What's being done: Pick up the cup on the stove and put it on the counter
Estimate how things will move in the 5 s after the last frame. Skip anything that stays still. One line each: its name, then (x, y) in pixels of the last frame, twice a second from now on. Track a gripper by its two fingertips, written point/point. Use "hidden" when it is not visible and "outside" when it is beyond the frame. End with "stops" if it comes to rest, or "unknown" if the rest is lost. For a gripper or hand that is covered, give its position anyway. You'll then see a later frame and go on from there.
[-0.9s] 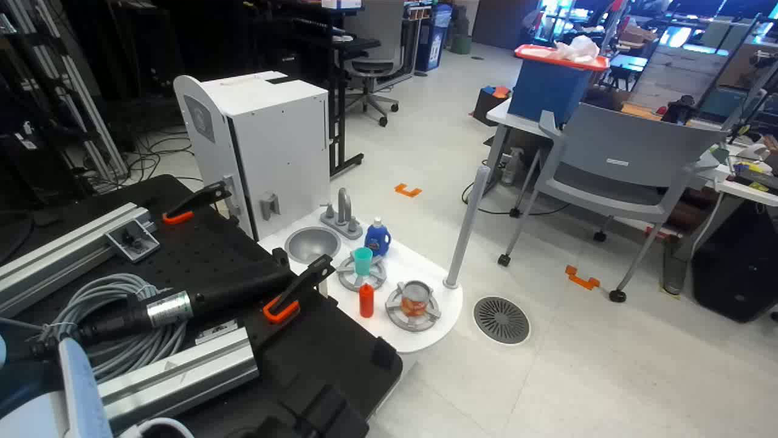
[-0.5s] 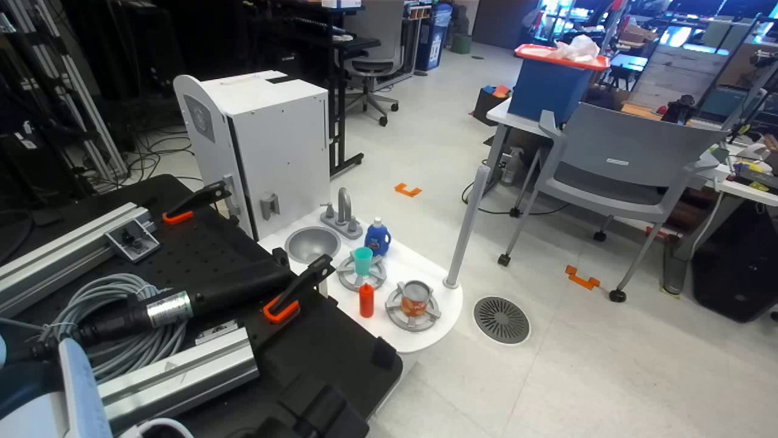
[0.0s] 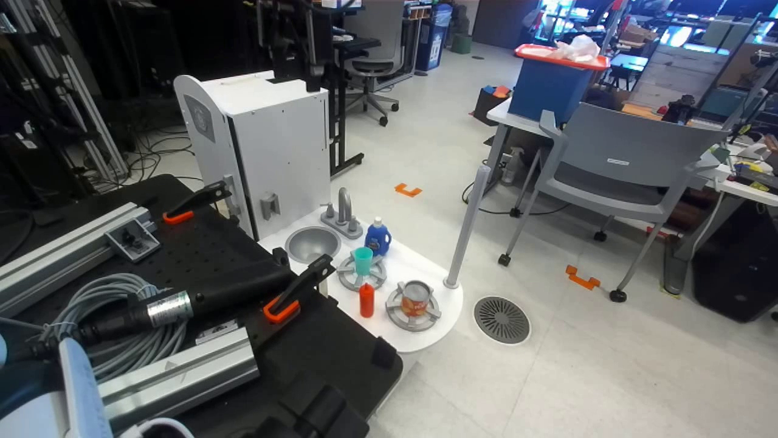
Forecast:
teal cup: (362, 260) (362, 260) (362, 260) (362, 260) (362, 260) (362, 260) (363, 260) (364, 259) (365, 254) (352, 238) (325, 245)
gripper: (314, 90)/(284, 77) (331, 185)/(306, 168) (349, 209)/(326, 194) (358, 221)/(336, 208) (361, 241)/(341, 227) (365, 250)/(345, 237) (361, 253)/(344, 241) (359, 255)/(353, 249) (363, 247)/(362, 247) (351, 229)/(351, 229) (321, 238)/(320, 238)

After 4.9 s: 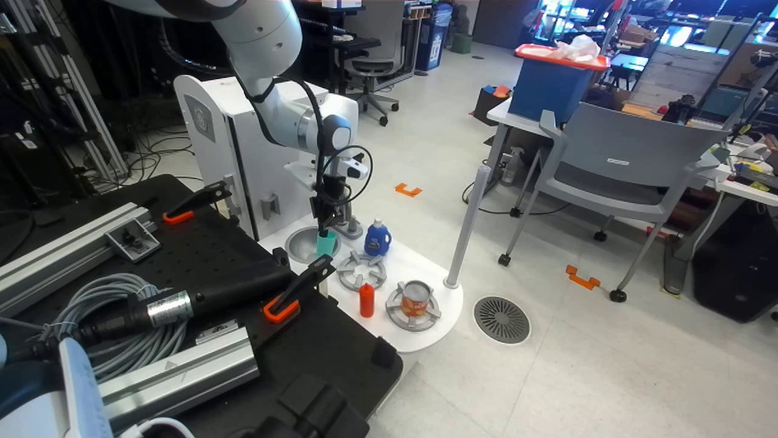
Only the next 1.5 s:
teal cup: (326, 243) (323, 257) (322, 264) (322, 265)
gripper: (324, 236)/(323, 236) (315, 256)/(315, 255) (323, 261)/(318, 258) (328, 262)/(313, 252)

